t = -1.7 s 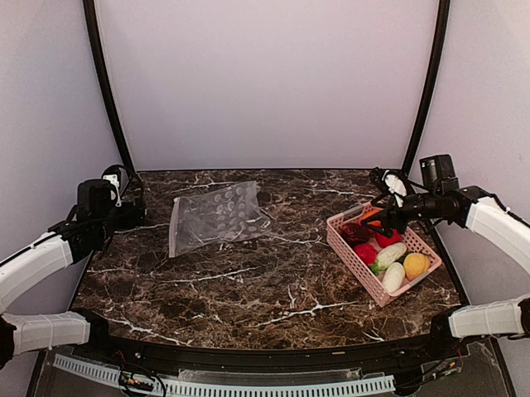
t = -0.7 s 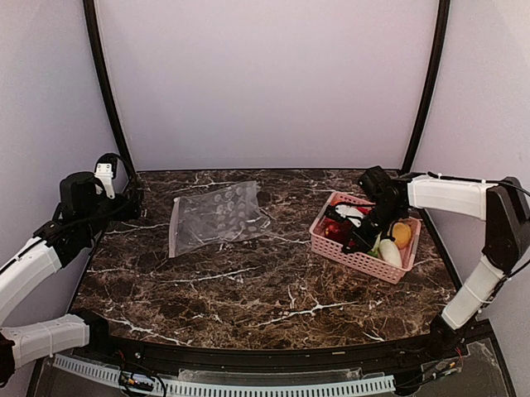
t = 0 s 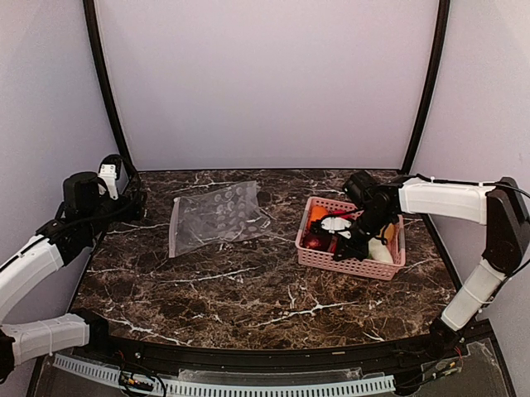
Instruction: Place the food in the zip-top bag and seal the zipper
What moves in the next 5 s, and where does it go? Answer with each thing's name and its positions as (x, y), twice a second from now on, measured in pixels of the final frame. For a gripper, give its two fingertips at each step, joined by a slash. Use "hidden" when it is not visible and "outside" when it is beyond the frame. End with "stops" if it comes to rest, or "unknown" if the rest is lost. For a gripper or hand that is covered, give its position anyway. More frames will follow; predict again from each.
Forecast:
clear zip-top bag: (219, 218) (219, 218) (219, 218) (223, 216) (209, 201) (166, 162) (168, 178) (194, 222) (201, 228) stops
robot's left gripper: (118, 193)/(146, 194) (129, 209)/(157, 206) (161, 233)/(175, 225) (171, 232)/(181, 225) (182, 227)/(185, 224) (163, 167)/(163, 166) (173, 165)/(174, 165) (220, 234)/(227, 246) (223, 226)/(233, 243) (218, 244)/(227, 262) (218, 249)/(224, 263)
robot's right gripper: (335, 259)/(335, 258) (337, 263)/(337, 252) (330, 237)/(331, 223) (336, 228)/(339, 215) (348, 224)/(352, 212) (350, 218)/(354, 206) (355, 204)/(361, 195) (354, 207)/(359, 201) stops

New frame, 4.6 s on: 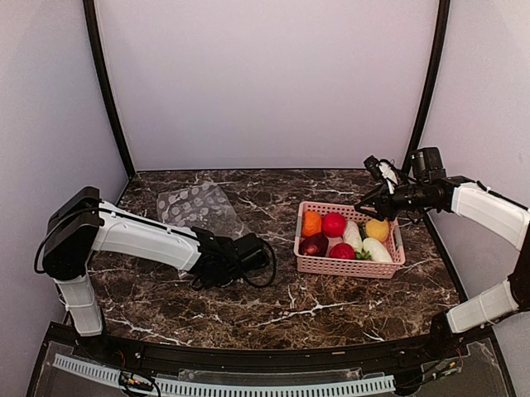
clear zip-top bag: (204, 227) (205, 227) (196, 218) (226, 199) (231, 207) (235, 206) (235, 207) (235, 207) (242, 202) (249, 195) (253, 190)
large red fruit: (334, 224) (334, 224) (334, 224) (334, 224) (334, 224) (334, 224) (334, 225) (336, 227) (328, 202) (311, 182) (291, 174)
robot's left gripper: (217, 247)/(226, 263) (217, 250)/(222, 262) (208, 240)/(208, 240) (229, 200)/(230, 200) (232, 212)/(232, 212) (238, 207)/(238, 207) (238, 208)/(238, 208) (238, 208)/(239, 209) (247, 205)/(247, 205) (267, 188)/(267, 188) (266, 169)/(266, 169)
robot's right gripper: (356, 208)/(362, 200) (356, 208)/(362, 201) (356, 209)/(362, 201) (351, 196)/(356, 188) (342, 215)/(347, 207) (336, 225)/(344, 217) (328, 227)/(342, 217) (327, 227)/(337, 221) (332, 193)/(340, 186) (289, 172)/(290, 168) (277, 167)/(281, 163)

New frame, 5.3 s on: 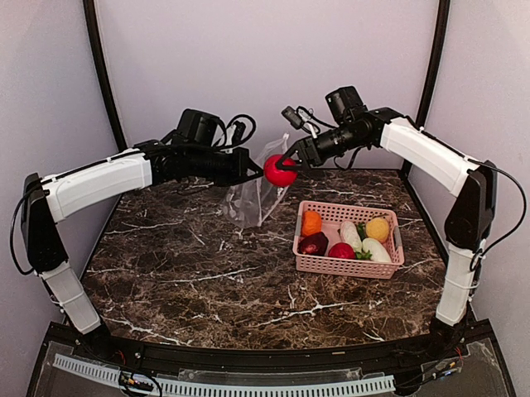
clear zip-top bag: (255, 187) (251, 203) (248, 216) (247, 196) (247, 172) (242, 154) (226, 169) (227, 181) (238, 188) (246, 192) (245, 191)
large red fruit: (280, 170) (251, 210) (225, 246) (230, 232) (236, 213) (238, 197) (221, 214) (217, 220) (218, 214) stops
robot's left gripper: (263, 174)/(263, 174) (270, 175)/(270, 175) (264, 179)/(265, 179) (263, 180)/(263, 180) (239, 156)/(240, 156) (222, 147)/(222, 147) (212, 157)/(213, 157) (208, 155)/(208, 156) (240, 190)/(240, 190) (246, 182)/(246, 182) (245, 186)/(246, 186)
robot's right gripper: (277, 166)/(284, 162) (265, 173)/(277, 164) (276, 168)/(293, 154) (276, 181)/(282, 177) (277, 112)/(278, 112) (260, 140)/(261, 138) (267, 139)/(280, 121) (339, 179)/(349, 168) (352, 212)/(361, 204) (320, 220)/(330, 210) (309, 224)/(320, 212)

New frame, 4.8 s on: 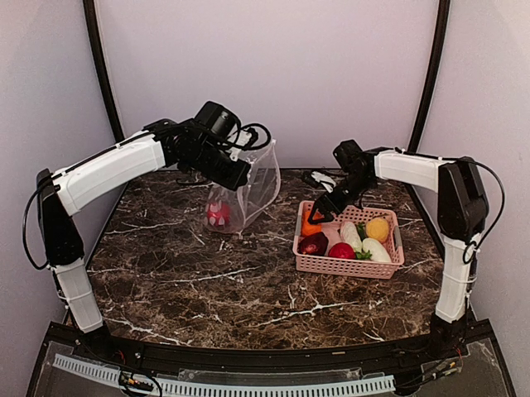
clear zip-top bag: (245, 190) (245, 191) (245, 191) (246, 194) (245, 192) (246, 194) (250, 197) (248, 195) (251, 202) (249, 207) (247, 204)
orange fruit: (311, 223) (311, 223) (314, 213) (318, 191) (298, 180) (279, 185) (268, 198) (232, 215) stops
robot's left gripper: (245, 182)/(245, 182) (245, 184)/(246, 184) (245, 185)/(245, 185) (249, 187)/(249, 187) (255, 185)/(256, 185) (258, 183)/(259, 183) (259, 184)/(259, 184) (259, 182)/(259, 182) (257, 189)/(257, 190) (254, 196)/(254, 196) (251, 193)/(251, 193)
robot's right gripper: (310, 222)/(320, 212) (308, 227)/(319, 216) (310, 224)/(320, 215) (320, 195)/(329, 184) (309, 182)/(313, 171) (284, 187)/(287, 177) (278, 192)/(285, 183) (276, 184)/(289, 167) (329, 196)/(343, 177) (350, 227)/(363, 216) (345, 235)/(358, 227)

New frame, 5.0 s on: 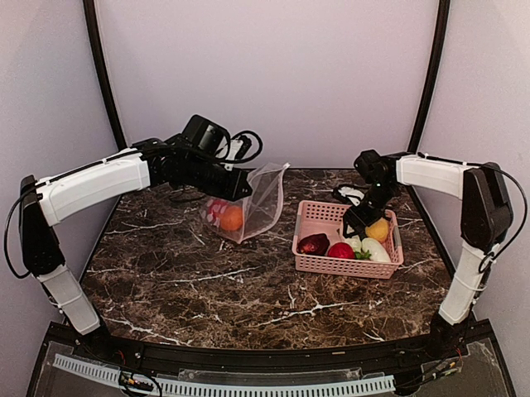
wrinkled white leafy vegetable: (352, 238) (352, 238) (352, 234) (352, 216) (332, 185) (298, 197) (290, 212) (286, 214) (278, 210) (262, 224) (259, 223)
robot's left gripper: (251, 193)/(251, 193) (250, 192)/(251, 192) (256, 196)/(257, 196) (258, 195)/(258, 195) (259, 193)/(260, 193) (261, 190)/(261, 190) (266, 195)/(266, 195) (270, 196)/(271, 196) (274, 196)/(274, 196) (273, 191)/(273, 191) (271, 189)/(271, 189)
robot's right gripper: (345, 235)/(358, 227) (348, 239)/(360, 232) (345, 242)/(356, 237) (348, 222)/(358, 218) (336, 188)/(341, 183) (296, 202)/(298, 199) (290, 214)/(295, 213) (284, 212)/(290, 213) (276, 200)/(286, 205) (284, 189)/(294, 190) (289, 207)/(297, 206)

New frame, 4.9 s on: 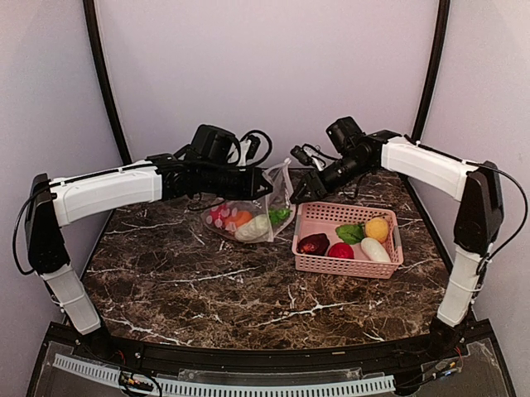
clear zip-top bag: (253, 208) (258, 196) (260, 189) (257, 185) (244, 188) (228, 193) (235, 206) (243, 216) (246, 221) stops
large red fruit: (220, 215) (230, 216) (238, 219) (248, 238) (248, 239) (223, 236) (208, 234) (211, 235) stops
orange fruit: (238, 222) (247, 213) (251, 211) (248, 227) (238, 227) (215, 220) (210, 219) (218, 219) (224, 220) stops
wrinkled white leafy vegetable: (258, 226) (265, 214) (267, 210) (253, 219) (246, 216) (230, 216) (228, 224) (234, 231) (238, 234) stops
robot's left gripper: (271, 190)/(271, 189) (269, 188)/(269, 188) (255, 177)/(255, 177) (237, 133)/(238, 133) (231, 155)/(231, 155) (222, 150)/(222, 150) (251, 186)/(252, 186) (267, 198)/(267, 198) (263, 203)/(263, 203) stops
robot's right gripper: (291, 201)/(300, 199) (288, 193)/(288, 193) (287, 178)/(287, 178) (279, 153)/(280, 154) (283, 148)/(284, 150) (337, 156)/(341, 153) (341, 209)/(347, 203) (329, 237)/(335, 228) (325, 240)/(332, 232) (336, 249)/(344, 241) (335, 255)/(345, 247)

